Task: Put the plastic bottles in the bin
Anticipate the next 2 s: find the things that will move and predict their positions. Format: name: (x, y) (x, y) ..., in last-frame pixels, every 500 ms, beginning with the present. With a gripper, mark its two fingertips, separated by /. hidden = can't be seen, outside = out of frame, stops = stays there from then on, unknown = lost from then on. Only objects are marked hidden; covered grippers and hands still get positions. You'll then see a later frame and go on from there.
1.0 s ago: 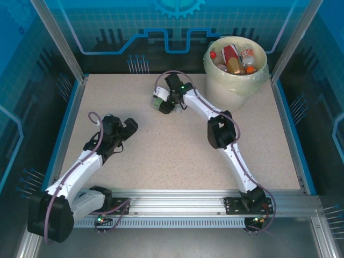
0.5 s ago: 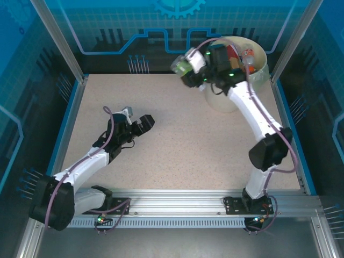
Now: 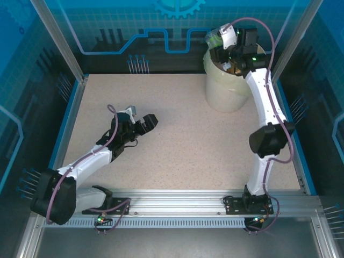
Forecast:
clear plastic bottle with green label: (218, 47) (224, 53) (226, 56) stops
bottle with red and gold label: (233, 60) hidden hidden hidden (240, 59)
robot's left gripper: (144, 125)/(156, 118) (140, 125)/(153, 118) (130, 125)/(145, 117) (103, 120)/(121, 113) (104, 127)/(122, 123)
robot's right gripper: (212, 51)/(222, 46) (215, 56)/(231, 50) (224, 59)/(246, 53) (240, 101)/(263, 103) (232, 126)/(251, 129)

